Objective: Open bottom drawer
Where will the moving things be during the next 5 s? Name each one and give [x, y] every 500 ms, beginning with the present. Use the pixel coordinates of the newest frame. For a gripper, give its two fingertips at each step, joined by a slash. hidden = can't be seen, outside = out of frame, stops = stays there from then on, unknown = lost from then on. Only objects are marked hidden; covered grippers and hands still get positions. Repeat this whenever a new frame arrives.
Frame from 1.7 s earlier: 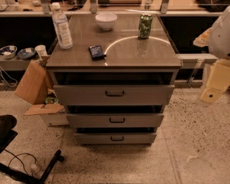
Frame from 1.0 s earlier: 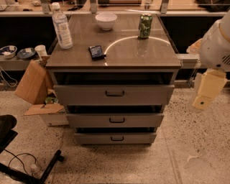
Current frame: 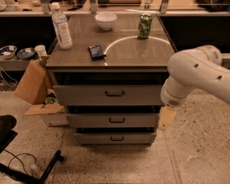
robot gripper with yellow fingers: [162, 130]/[160, 124] [160, 135]/[158, 129] [152, 143]/[151, 136] [141, 151]/[141, 144] [134, 154]/[134, 146] [132, 157]/[132, 149] [129, 162]/[129, 153] [127, 166]/[127, 156] [128, 165]/[128, 155] [129, 161]/[130, 149] [129, 157]/[130, 145]

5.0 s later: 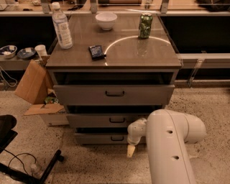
gray drawer with black handle: [115, 136] [115, 136] [115, 137] [115, 139] [115, 140] [115, 140] [115, 141] [115, 141] [115, 141] [115, 141] [115, 145]
robot gripper with yellow fingers: [129, 157]/[130, 145] [128, 153]/[130, 140] [131, 149]/[132, 138] [134, 149]/[134, 139] [133, 157]/[133, 145] [132, 164]/[132, 150] [130, 165]/[130, 152] [128, 165]/[129, 152] [128, 167]/[129, 153] [131, 166]/[131, 149] [134, 163]/[133, 151]

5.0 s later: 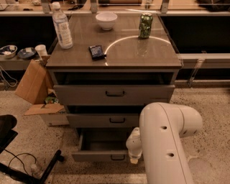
gray drawer with black handle: [115, 145] [115, 150] [115, 152] [115, 153] stops
robot gripper with yellow fingers: [134, 163]/[133, 151] [135, 167]/[134, 158] [136, 171]/[136, 163] [137, 173]/[137, 165] [138, 174]/[138, 166] [140, 175]/[140, 167] [141, 175]/[140, 167] [141, 175]/[140, 168] [141, 178]/[140, 167] [140, 182]/[140, 165] [142, 183]/[142, 167]

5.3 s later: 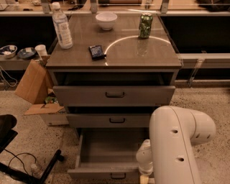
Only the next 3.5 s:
gray drawer with black handle: [115, 155] [115, 157] [115, 159] [115, 161] stops
robot gripper with yellow fingers: [143, 183]/[143, 168] [149, 183]/[148, 173] [151, 183]/[151, 177] [153, 183]/[152, 180] [154, 183]/[153, 181] [154, 183]/[153, 181] stops

